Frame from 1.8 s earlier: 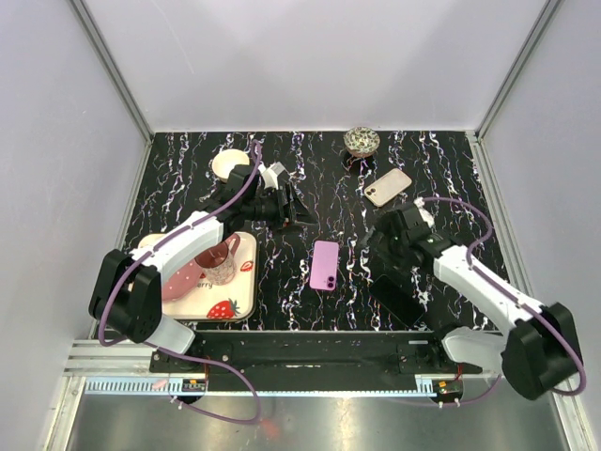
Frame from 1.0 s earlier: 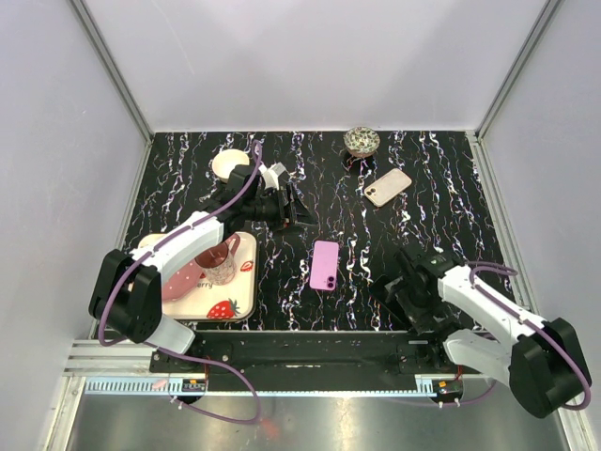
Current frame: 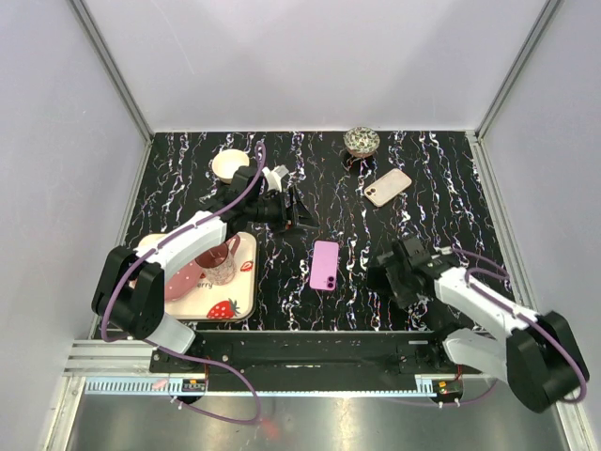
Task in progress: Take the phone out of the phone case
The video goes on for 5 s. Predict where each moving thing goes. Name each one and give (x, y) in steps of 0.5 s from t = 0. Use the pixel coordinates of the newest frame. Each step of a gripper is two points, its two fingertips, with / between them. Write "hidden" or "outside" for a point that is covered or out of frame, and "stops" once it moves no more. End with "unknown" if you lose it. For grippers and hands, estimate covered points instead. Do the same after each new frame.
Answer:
teal phone: (392, 284) (383, 263) (382, 261) (382, 261) (382, 261) (382, 261) (382, 261) (382, 261) (380, 258) (376, 248) (373, 251)
black phone case: (392, 284) (383, 263) (382, 261) (382, 261) (382, 261) (382, 261) (382, 261) (382, 261) (380, 258) (376, 248) (373, 251)
robot's right gripper: (379, 266)/(392, 295) (370, 251)/(386, 277) (370, 249)/(385, 274) (381, 254)/(395, 281) (377, 240)/(391, 267) (374, 244)/(388, 270) (394, 253)/(407, 282) (382, 245)/(394, 273) (378, 243)/(391, 270) (374, 238)/(388, 262) (376, 248)/(389, 269)

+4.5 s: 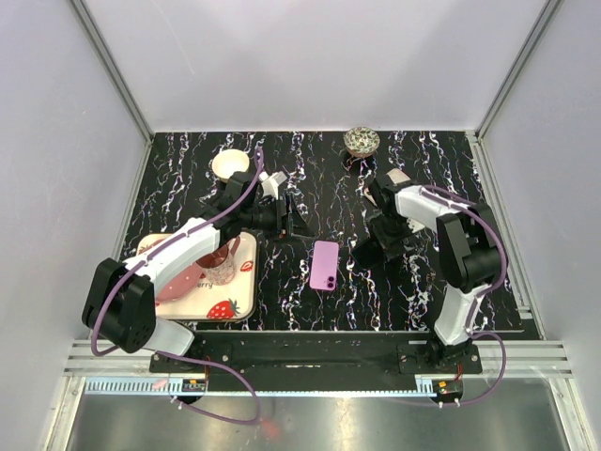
teal phone: (376, 248) (373, 251) (370, 253) (365, 257) (360, 258) (355, 259) (350, 260) (349, 260) (344, 247) (313, 203) (310, 195)
black phone case: (376, 248) (373, 251) (370, 253) (365, 257) (360, 258) (355, 259) (350, 260) (349, 260) (344, 247) (313, 203) (310, 195)
robot's left gripper: (302, 241)/(315, 236) (301, 241)/(315, 236) (302, 236)/(316, 230) (302, 235)/(319, 226) (309, 234)/(328, 221) (329, 231)/(347, 220) (338, 240)/(353, 233) (349, 241)/(352, 240) (341, 230)/(342, 230) (306, 188)/(306, 187) (302, 178)/(302, 177)
robot's right gripper: (374, 238)/(388, 263) (376, 248)/(389, 269) (376, 246)/(391, 266) (358, 244)/(378, 257) (345, 243)/(363, 251) (342, 246)/(360, 252) (341, 247)/(359, 252) (340, 249)/(358, 255) (340, 230)/(362, 236) (340, 218)/(355, 226) (335, 210)/(339, 217)

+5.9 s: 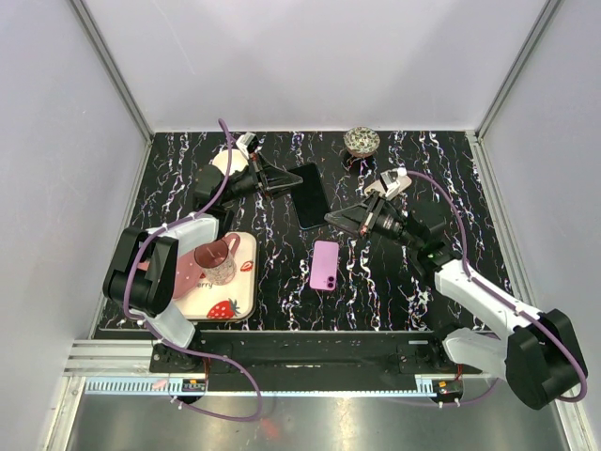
teal phone: (309, 195) (307, 194) (299, 175) (296, 170) (296, 171) (296, 172) (299, 174) (301, 177) (299, 177) (297, 175) (288, 162)
black phone case: (309, 195) (307, 194) (299, 175) (296, 170) (296, 171) (296, 172) (299, 174) (301, 177) (299, 177) (297, 175) (288, 162)
robot's left gripper: (302, 179)/(302, 178) (300, 179)/(299, 178) (288, 163)/(288, 162) (280, 150)/(280, 149) (283, 148)/(282, 147) (284, 152)/(284, 152) (288, 158)/(287, 158) (289, 159)/(289, 159) (289, 161)/(289, 160) (286, 159)/(286, 158) (280, 149)/(279, 149)
robot's right gripper: (326, 217)/(326, 217) (326, 211)/(326, 211) (323, 188)/(323, 188) (320, 176)/(320, 176) (308, 187)/(308, 187) (323, 191)/(316, 200) (336, 182)/(329, 193) (317, 190)/(317, 193) (317, 192)/(316, 195) (317, 192)/(316, 195) (313, 180)/(310, 183)

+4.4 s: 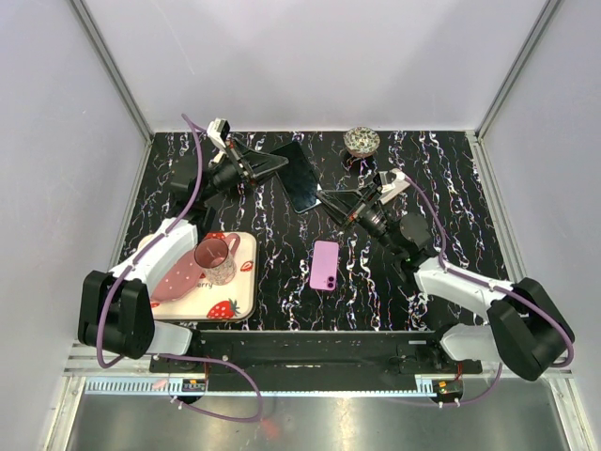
teal phone: (298, 177) (289, 163) (281, 152) (270, 141) (266, 137) (264, 139) (256, 144) (255, 163) (264, 178) (272, 193) (279, 206)
black phone case: (298, 177) (289, 163) (281, 152) (270, 141) (266, 137) (264, 139) (256, 144) (255, 163) (264, 178) (272, 193) (279, 206)
robot's left gripper: (286, 159)/(286, 158) (281, 151)/(281, 151) (270, 137)/(269, 136) (255, 124)/(254, 124) (250, 121)/(249, 121) (251, 121)/(249, 120) (245, 118)/(244, 117) (253, 137)/(253, 135) (259, 152)/(259, 151) (269, 166)/(269, 165) (282, 186)/(281, 182)
robot's right gripper: (317, 192)/(316, 194) (313, 182)/(310, 185) (307, 167)/(304, 170) (299, 150)/(295, 152) (297, 147)/(292, 150) (295, 155)/(291, 158) (280, 163)/(279, 166) (268, 184)/(269, 186) (260, 187)/(263, 191) (266, 191)/(266, 193) (278, 208)/(278, 210)

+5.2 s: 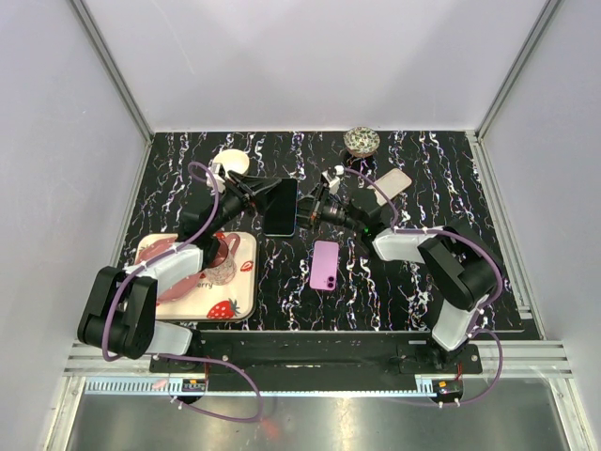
teal phone: (280, 207) (297, 209) (349, 221) (375, 218) (396, 217) (417, 215) (417, 213) (417, 209) (415, 209) (411, 211) (408, 212)
black phone case: (280, 207) (297, 209) (349, 221) (376, 218) (397, 217) (419, 215) (420, 213) (420, 210) (419, 208) (416, 203) (414, 199)
robot's left gripper: (283, 188)/(281, 179) (290, 200)/(288, 179) (288, 193)/(293, 176) (288, 201)/(294, 184) (285, 202)/(291, 186) (283, 203)/(289, 188) (283, 204)/(289, 189) (283, 204)/(289, 189) (283, 204)/(289, 189) (283, 204)/(289, 189) (270, 201)/(275, 184)
robot's right gripper: (279, 210)/(279, 212) (296, 212)/(296, 214) (350, 222)/(351, 224) (400, 218)/(402, 220) (421, 215)/(423, 217) (429, 215)/(432, 216) (429, 216)/(432, 218) (426, 218)/(431, 221) (427, 218)/(432, 221) (430, 230)/(432, 231) (424, 203)/(426, 204)

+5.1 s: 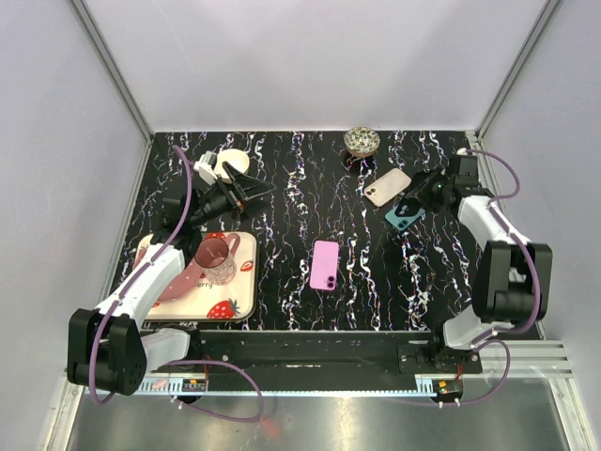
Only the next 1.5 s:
black phone case: (413, 197) (357, 192) (340, 199) (326, 204)
robot's left gripper: (270, 203)/(275, 186) (271, 202)/(275, 186) (271, 202)/(275, 186) (255, 205)/(271, 195)
robot's right gripper: (408, 197)/(409, 198) (344, 188)/(352, 194) (358, 200)/(378, 212) (396, 205)/(426, 221)

